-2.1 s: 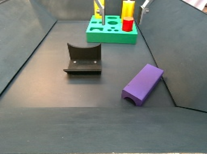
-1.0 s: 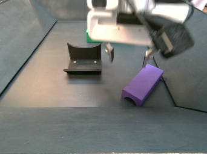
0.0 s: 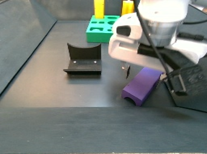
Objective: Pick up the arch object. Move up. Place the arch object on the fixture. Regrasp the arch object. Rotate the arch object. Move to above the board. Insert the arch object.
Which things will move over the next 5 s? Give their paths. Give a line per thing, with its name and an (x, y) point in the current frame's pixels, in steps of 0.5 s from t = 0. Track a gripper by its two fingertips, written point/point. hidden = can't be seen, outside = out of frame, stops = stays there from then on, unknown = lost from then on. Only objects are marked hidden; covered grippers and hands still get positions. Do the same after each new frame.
purple arch block: (143, 85) (141, 85) (142, 85) (143, 82) (143, 76) (145, 68) (149, 54) (151, 36) (136, 22) (119, 16) (103, 13)
gripper: (128, 78)/(155, 86) (132, 85)/(148, 90) (135, 85)/(146, 89) (135, 84)/(146, 88) (136, 79)/(147, 83) (138, 69)/(151, 73) (141, 55)/(155, 60) (146, 38)/(162, 42) (128, 26)/(143, 29) (110, 20)/(123, 22) (95, 17)/(108, 19)

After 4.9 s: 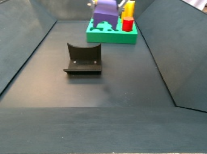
purple arch block: (106, 14) (93, 13) (81, 14) (82, 18) (84, 33) (83, 45) (83, 47) stops
gripper: (98, 18)/(110, 19) (86, 16)/(98, 17) (76, 15)/(89, 16) (77, 14)/(89, 15) (78, 34)/(89, 34) (78, 51)/(88, 51) (78, 52)/(88, 52) (69, 44)/(93, 44) (66, 25)/(92, 25) (64, 3)/(91, 2) outside

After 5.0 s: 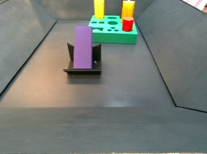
purple arch block: (83, 47) (83, 47) (83, 47) (83, 47) (83, 47) (83, 47) (83, 47) (83, 47) (84, 47) (90, 41) (100, 28)
gripper: outside outside outside outside outside outside (69, 8)/(96, 6) (71, 27)/(96, 26) (77, 39)/(91, 38) (84, 32)/(95, 32) (92, 18)/(105, 17)

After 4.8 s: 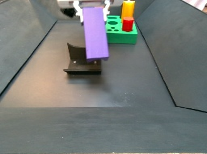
purple arch block: (95, 34) (107, 19) (125, 12) (133, 10) (129, 13) (128, 14) (130, 15) (132, 15) stops
gripper: (89, 24)/(101, 24) (99, 5)/(113, 5) outside outside outside outside outside outside/(138, 0) outside/(136, 0) outside/(134, 0) outside

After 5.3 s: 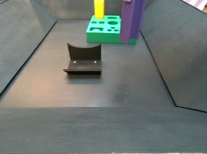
purple arch block: (132, 15) (133, 15) (133, 15) (133, 21) (130, 36) (129, 43) stops
gripper: outside outside outside (140, 8)/(127, 8) (136, 30)/(124, 30) (134, 36)/(123, 36) (134, 36)/(123, 36) (141, 33)/(116, 33) (146, 16)/(118, 15) (146, 13)/(120, 14) (143, 11)/(123, 16)

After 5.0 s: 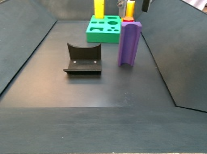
purple arch block: (129, 43) (129, 43) (129, 43) (129, 43) (129, 43) (129, 43) (129, 43) (129, 43) (129, 43) (128, 40) (128, 36)
gripper: (143, 11)/(123, 16) (139, 10)/(127, 17) (134, 10)/(132, 18) (130, 10)/(137, 19) (126, 10)/(142, 18) (122, 10)/(146, 18) (120, 11)/(148, 16) (119, 13)/(148, 15) (120, 20)/(147, 20) (118, 36)/(143, 36) (122, 32)/(133, 33)

